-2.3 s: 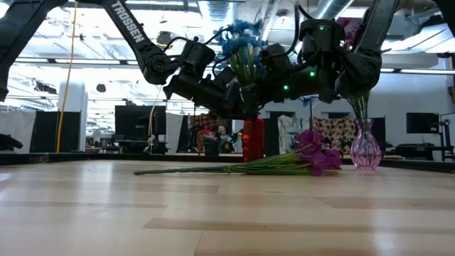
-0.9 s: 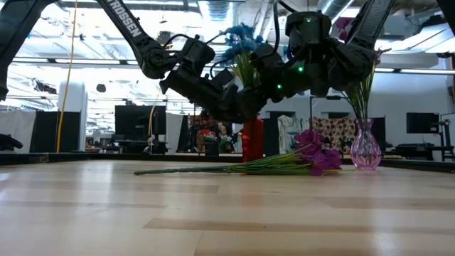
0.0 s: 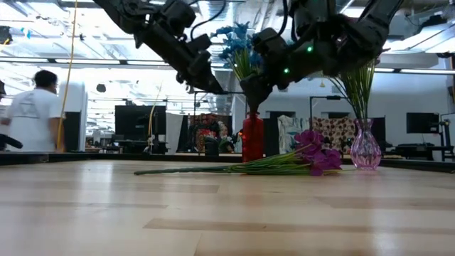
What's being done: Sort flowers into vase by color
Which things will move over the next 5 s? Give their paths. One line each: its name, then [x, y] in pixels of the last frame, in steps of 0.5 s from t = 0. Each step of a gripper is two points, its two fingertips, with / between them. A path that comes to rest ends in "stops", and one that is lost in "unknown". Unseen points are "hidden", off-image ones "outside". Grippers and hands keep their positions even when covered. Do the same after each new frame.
purple flower bouquet: [277, 162] [277, 162] [277, 162] [277, 162] [277, 162] [277, 162] [277, 162] [277, 162] [282, 159] [309, 120] [320, 65]
robot's left gripper: [215, 92]/[221, 91] [195, 71]/[200, 69] [185, 68]/[188, 63] [195, 66]/[194, 55] [214, 105]/[210, 97] [229, 145]/[228, 145] [237, 170]/[239, 175] [235, 172]/[236, 174] [238, 171]/[239, 171] [279, 131]/[279, 131] [303, 80]/[303, 80]
robot's right gripper: [244, 89]/[256, 81] [246, 64]/[258, 58] [251, 19]/[264, 37] [258, 11]/[270, 33] outside/[275, 20] outside outside outside outside outside/[334, 11] [332, 9]/[341, 43]

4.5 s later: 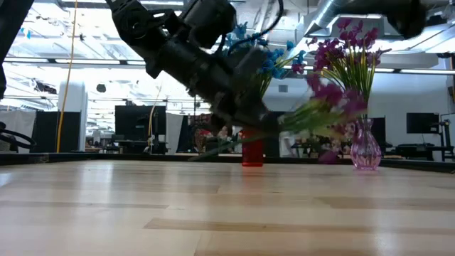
purple flower bouquet: [309, 120] [320, 65] [320, 46] [318, 32] [317, 20] [316, 18] [316, 21] [338, 16] [365, 9] [363, 25] [359, 32]
robot's left gripper: [279, 131]/[279, 131] [303, 80]/[303, 80] [307, 57]/[307, 57] [311, 41]/[311, 41] [314, 33]/[314, 33] [315, 32]/[316, 32] [314, 34]/[317, 29] [308, 50]/[316, 34] [306, 59]/[314, 45] stops
robot's right gripper: outside/[334, 11] [332, 9]/[341, 43] [328, 16]/[339, 42] [315, 22]/[328, 44] outside/[313, 23] [294, 12]/[302, 26] [299, 17]/[300, 18] outside outside/[347, 0] [345, 29]/[346, 30] [342, 40]/[343, 40]

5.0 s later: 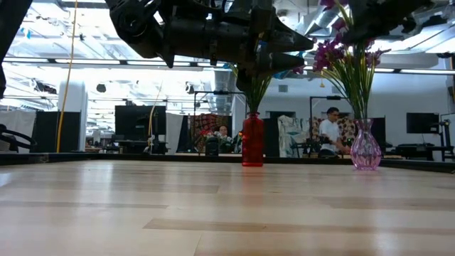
purple flower bouquet: [359, 32] [364, 28] [366, 30] [367, 34] [367, 34] [366, 33] [365, 36] [363, 41] [368, 50] [377, 63] [387, 75]
purple flower bouquet: [353, 73] [353, 73] [358, 76] [365, 80] [355, 111] [337, 151] stops
pink glass vase: [365, 147] [365, 147] [370, 147] [377, 147] [374, 151] [368, 156] stops
robot's left gripper: [304, 60]/[313, 46] [304, 61]/[313, 46] [304, 60]/[313, 46] [304, 60]/[313, 46] [304, 60]/[313, 46] [304, 60]/[313, 46] [304, 64]/[313, 49] [304, 65]/[313, 50] [303, 68]/[312, 54] [303, 69]/[312, 54] [303, 72]/[312, 58]
robot's right gripper: [342, 40]/[343, 40] [347, 36]/[348, 36] [351, 34]/[352, 34] [355, 44]/[356, 44] [354, 49]/[355, 49] [350, 48]/[352, 48] [349, 50]/[350, 50] [345, 58]/[346, 59] [344, 56]/[345, 58] [357, 63]/[358, 63] [373, 88]/[375, 89]

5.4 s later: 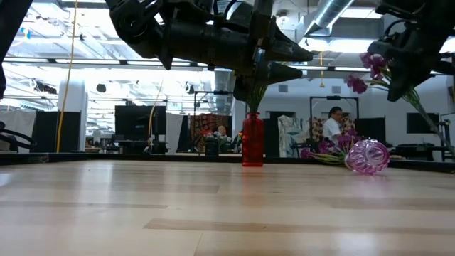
purple flower bouquet: [395, 87] [392, 95] [392, 104] [382, 150] [379, 161] stops
purple flower bouquet: [337, 151] [337, 151] [337, 151] [337, 151] [337, 151] [337, 152] [336, 152] [335, 152] [330, 153] [328, 153] [324, 153]
pink glass vase: [368, 156] [368, 156] [368, 156] [368, 156] [368, 156] [368, 157] [370, 157] [372, 157] [379, 157] stops
robot's left gripper: [302, 73]/[312, 58] [303, 72]/[312, 58] [303, 72]/[312, 58] [303, 72]/[312, 59] [302, 75]/[311, 62] [300, 82]/[309, 70] [300, 85]/[309, 73] [298, 88]/[308, 77] [297, 91]/[307, 81] [295, 92]/[305, 82] [293, 94]/[303, 84]
robot's right gripper: [389, 100]/[391, 101] [390, 109]/[393, 110] [391, 112]/[399, 113] [389, 112]/[404, 114] [357, 109]/[372, 114] [346, 135]/[362, 138] [346, 153]/[362, 155] [347, 168]/[363, 169] [352, 173]/[365, 172] [349, 169]/[362, 168] [347, 164]/[359, 163]

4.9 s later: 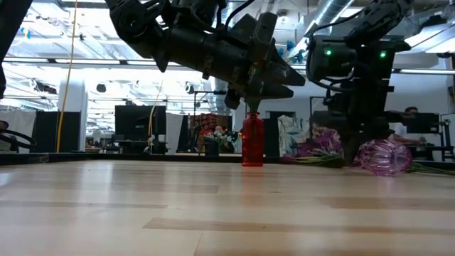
purple flower bouquet: [326, 153] [318, 153] [313, 145] [314, 127] [315, 108] [317, 83] [320, 53] [325, 20] [322, 13] [317, 14] [312, 16]
pink glass vase: [381, 157] [379, 154] [379, 146] [379, 130] [380, 115] [376, 98] [371, 79] [371, 59] [372, 56] [367, 62] [362, 68]
robot's left gripper: [293, 93]/[304, 83] [290, 97]/[300, 88] [278, 99]/[289, 92] [272, 93]/[282, 87] [270, 93]/[280, 87] [269, 93]/[280, 88] [268, 90]/[279, 85] [269, 89]/[279, 84] [263, 63]/[272, 58] [272, 32]/[279, 20] [276, 18]/[283, 3]
robot's right gripper: [347, 165]/[359, 164] [344, 160]/[356, 159] [336, 139]/[348, 139] [334, 112]/[345, 114] [347, 105]/[358, 107] [347, 96]/[358, 98] [347, 64]/[356, 68] [350, 37]/[358, 41] [350, 34]/[358, 39] [340, 39]/[348, 44] [334, 46]/[343, 52]

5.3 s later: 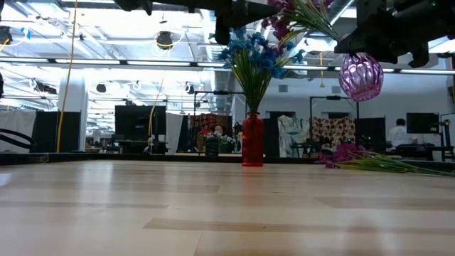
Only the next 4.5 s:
purple flower bouquet: [309, 16] [310, 15] [310, 14] [310, 14] [311, 14] [312, 13] [315, 11] [320, 9] [324, 9] [329, 11]
pink glass vase: [359, 71] [360, 70] [361, 69] [361, 69] [361, 69] [364, 68] [363, 68] [361, 72] [355, 81] [350, 90]
robot's left gripper: [278, 8]/outside [311, 12]/outside [330, 36]/[342, 20] [332, 40]/[345, 26] [331, 39]/[342, 24] [331, 28]/[340, 12] [330, 26]/[337, 15] [338, 16]/[338, 15] [342, 33]/[342, 33] [337, 56]/[341, 53]
robot's right gripper: [333, 47]/[342, 53] [334, 47]/[342, 52] [334, 45]/[342, 50] [334, 45]/[342, 50] [334, 45]/[342, 49] [335, 43]/[344, 48] [335, 43]/[344, 48] [334, 46]/[342, 50] [328, 55]/[337, 57] [323, 71]/[332, 72]

